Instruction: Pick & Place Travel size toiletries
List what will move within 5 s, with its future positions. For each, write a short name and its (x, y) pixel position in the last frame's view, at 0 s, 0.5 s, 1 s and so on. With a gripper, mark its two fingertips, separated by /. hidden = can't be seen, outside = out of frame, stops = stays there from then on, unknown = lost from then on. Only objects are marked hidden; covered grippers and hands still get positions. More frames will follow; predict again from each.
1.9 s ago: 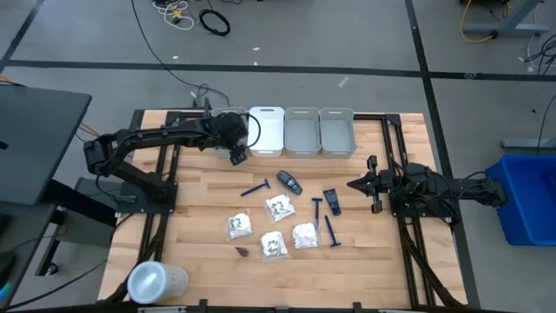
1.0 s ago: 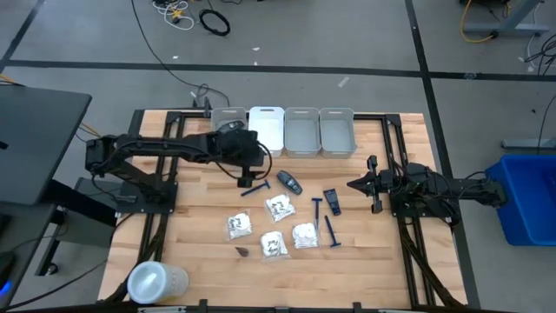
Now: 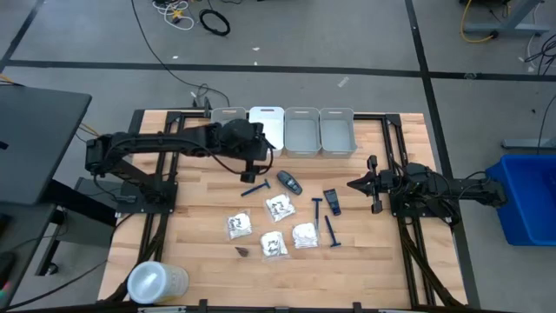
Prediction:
robot's left gripper: (275, 149)/(272, 166) (284, 141)/(280, 159) (292, 156)/(285, 172) (296, 165)/(288, 179) (299, 168)/(291, 182) (299, 167)/(290, 180) (297, 169)/(289, 182) (297, 172)/(290, 185) (297, 171)/(289, 184) (292, 174)/(284, 186) (290, 174)/(283, 185)

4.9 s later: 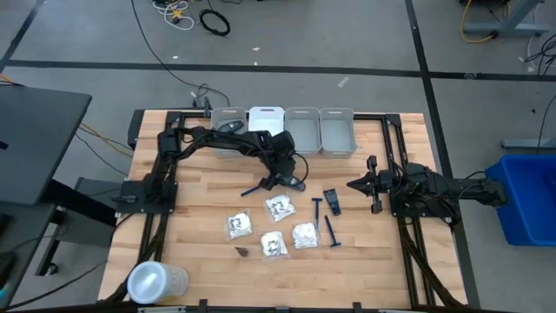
dark grey oval bottle: (291, 182) (291, 182) (291, 183) (291, 181) (292, 172) (292, 156) (280, 149) (266, 144) (250, 140) (236, 129) (232, 129)
robot's left gripper: (291, 175)/(284, 186) (290, 174)/(283, 185) (289, 176)/(284, 185) (288, 174)/(283, 183) (288, 164)/(283, 175) (285, 149)/(282, 162) (276, 137)/(276, 149) (261, 138)/(262, 150) (241, 139)/(244, 150) (224, 120)/(232, 127) (221, 122)/(230, 129)

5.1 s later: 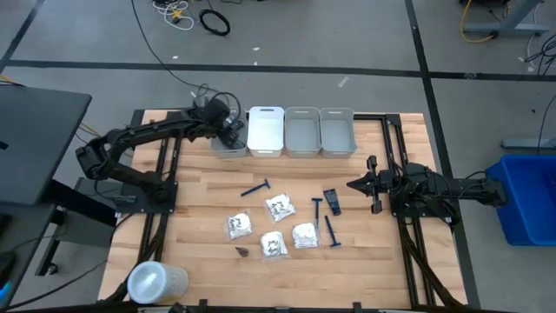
robot's left gripper: (221, 125)/(230, 131) (221, 131)/(230, 138) (222, 131)/(232, 141) (231, 131)/(240, 142) (242, 144)/(249, 157) (252, 162)/(256, 177) (257, 183)/(261, 196) (257, 190)/(263, 201) (257, 174)/(267, 182) (256, 190)/(267, 196) (260, 195)/(272, 202)

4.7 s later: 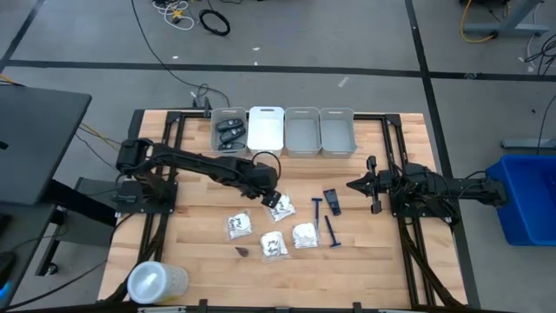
clear packet of cotton swabs: (280, 207) (280, 207) (280, 207) (280, 207) (280, 207) (281, 208) (280, 210) (279, 212) (279, 214) (277, 209) (275, 193)
robot's left gripper: (259, 192)/(271, 199) (257, 196)/(270, 202) (258, 203)/(270, 209) (258, 204)/(269, 209) (263, 205)/(269, 208) (265, 203)/(269, 206) (266, 204)/(267, 205) (267, 204)/(267, 204) (268, 204)/(268, 204) (270, 201)/(271, 201) (271, 189)/(271, 189)

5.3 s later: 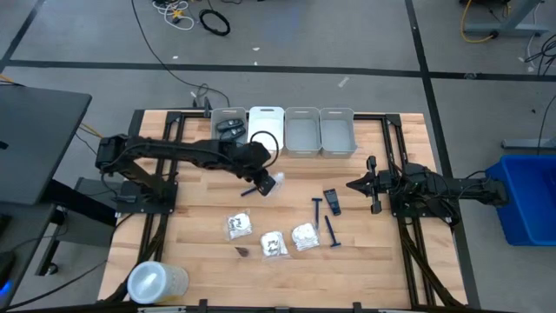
clear packet of cotton swabs: (273, 183) (275, 170) (273, 136) (267, 123) (265, 126) (264, 132) (262, 137) stops
robot's left gripper: (271, 180)/(271, 180) (273, 163)/(273, 163) (270, 128)/(270, 128) (264, 116)/(264, 116) (260, 120)/(260, 120) (265, 128)/(265, 128) (270, 134)/(270, 134) (270, 134)/(270, 135) (267, 132)/(271, 134) (263, 127)/(270, 130) (261, 123)/(268, 126)

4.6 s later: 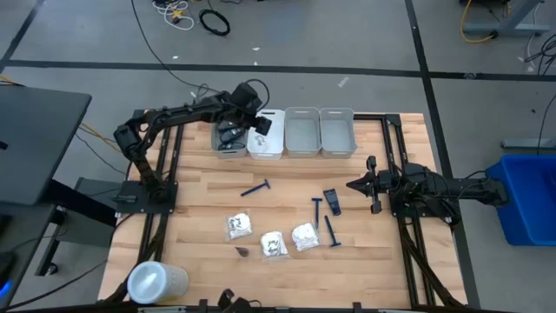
robot's left gripper: (262, 125)/(269, 129) (261, 123)/(268, 126) (260, 125)/(267, 129) (259, 133)/(261, 134) (256, 140)/(256, 141) (256, 139)/(256, 139) (245, 132)/(245, 133) (245, 129)/(247, 132) (242, 132)/(250, 138) (245, 134)/(252, 138) (248, 135)/(251, 137)

